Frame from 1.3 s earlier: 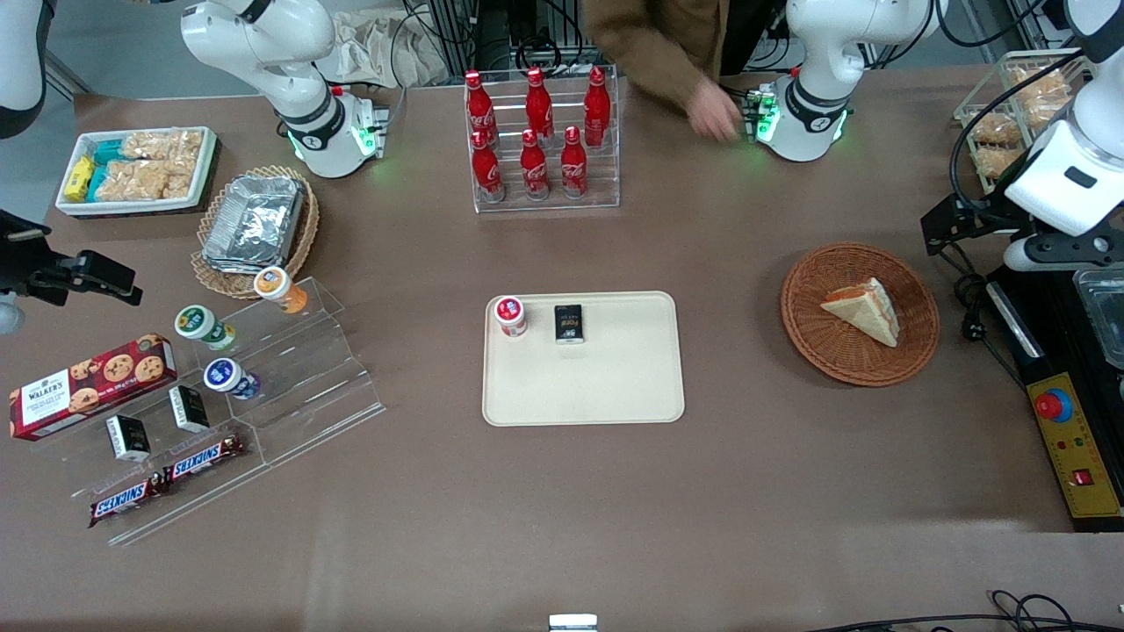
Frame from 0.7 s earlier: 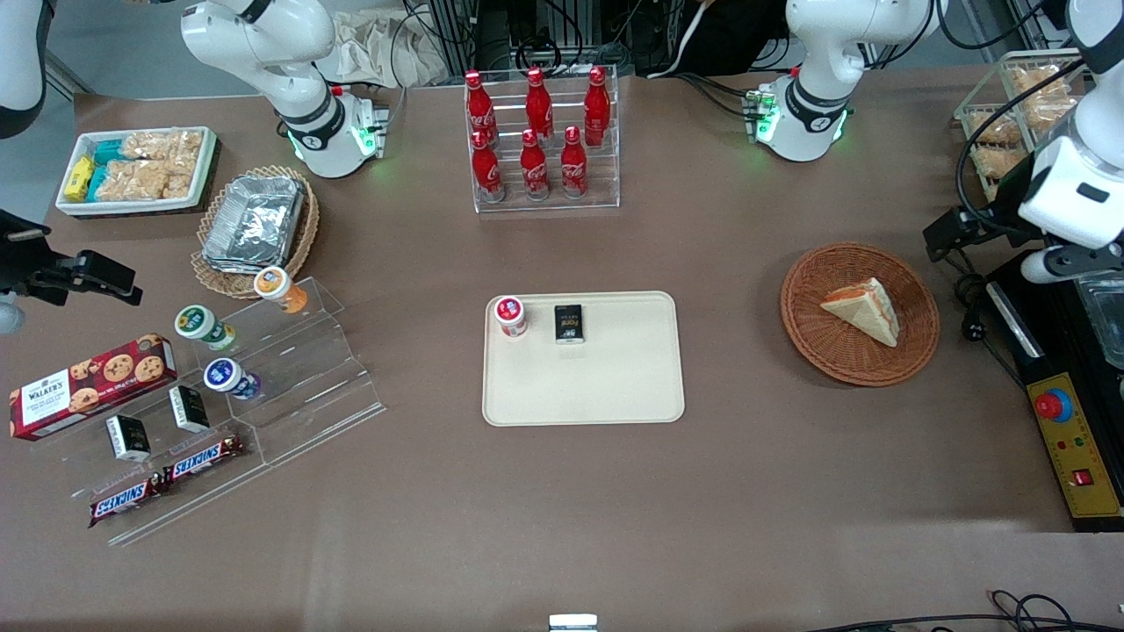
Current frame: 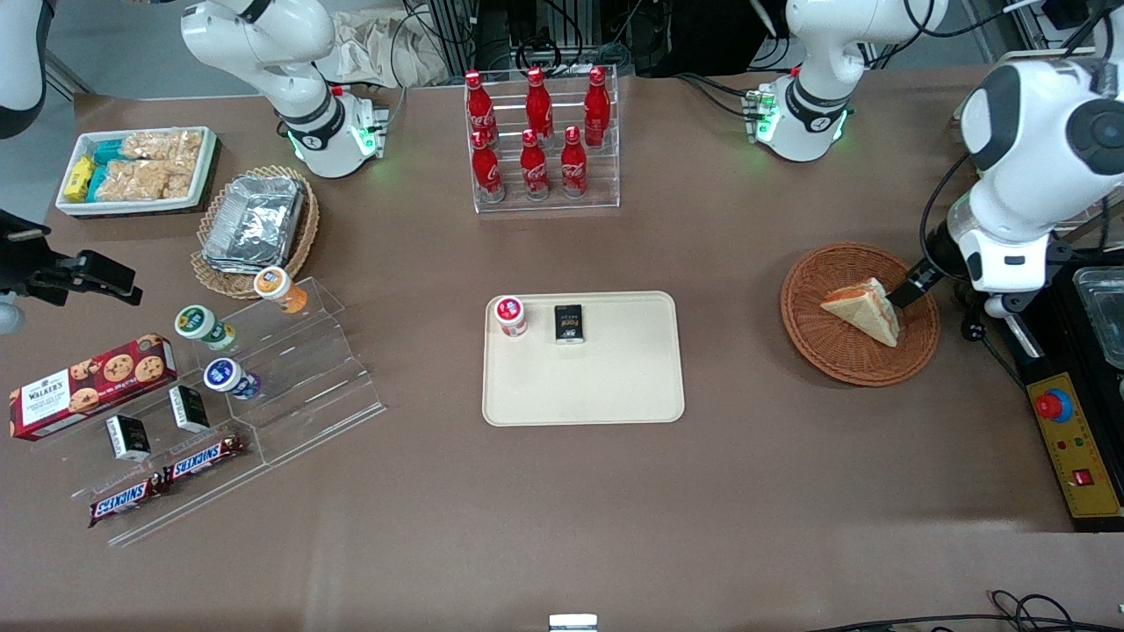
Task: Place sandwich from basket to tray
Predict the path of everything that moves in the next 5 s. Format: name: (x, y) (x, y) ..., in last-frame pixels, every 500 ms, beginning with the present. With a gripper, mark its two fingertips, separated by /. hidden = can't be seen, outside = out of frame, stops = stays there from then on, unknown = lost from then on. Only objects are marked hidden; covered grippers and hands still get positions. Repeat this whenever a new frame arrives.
triangular sandwich: (864, 311) (864, 311) (864, 311) (864, 311) (864, 311) (884, 309) (840, 296) (769, 290) (688, 330) (649, 362) (647, 362)
gripper: (894, 302)/(928, 264) (883, 311)/(902, 271) (876, 313)/(891, 273) (870, 311)/(884, 272) (859, 312)/(865, 292) (872, 311)/(877, 298) (901, 278)/(912, 266) (748, 261)/(765, 256) (652, 318)/(666, 317) (644, 345)/(657, 345) (634, 347)/(665, 349)

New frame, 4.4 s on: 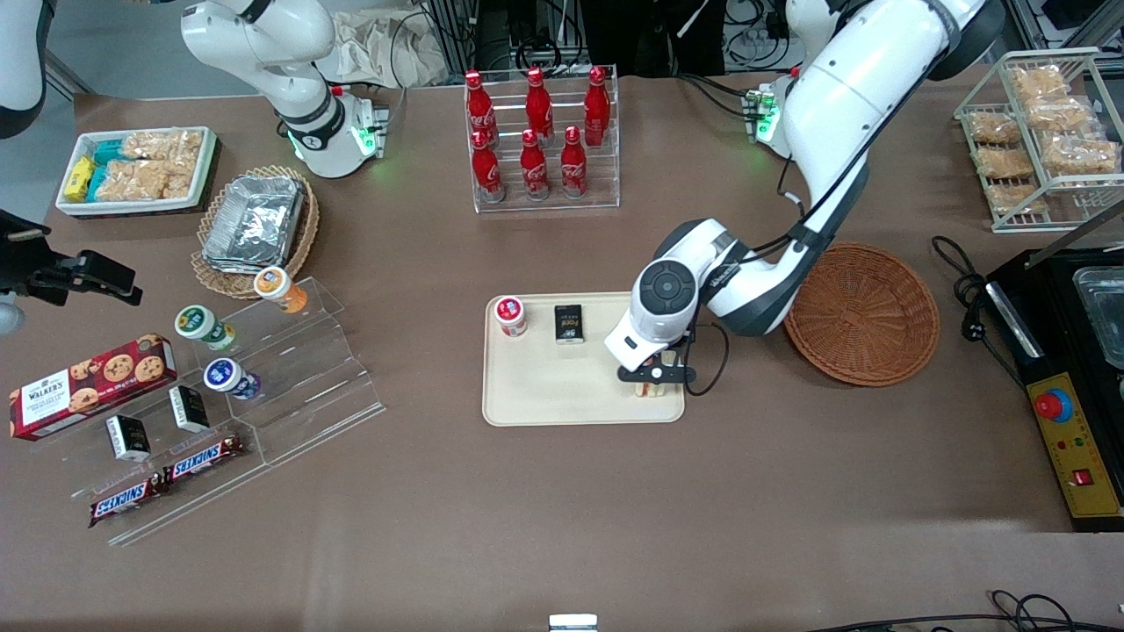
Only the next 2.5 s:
gripper: (646, 344)/(658, 344) (636, 347)/(663, 348) (630, 350)/(678, 351) (728, 300)/(790, 291) (875, 226)/(951, 218) (947, 224)/(1021, 220)

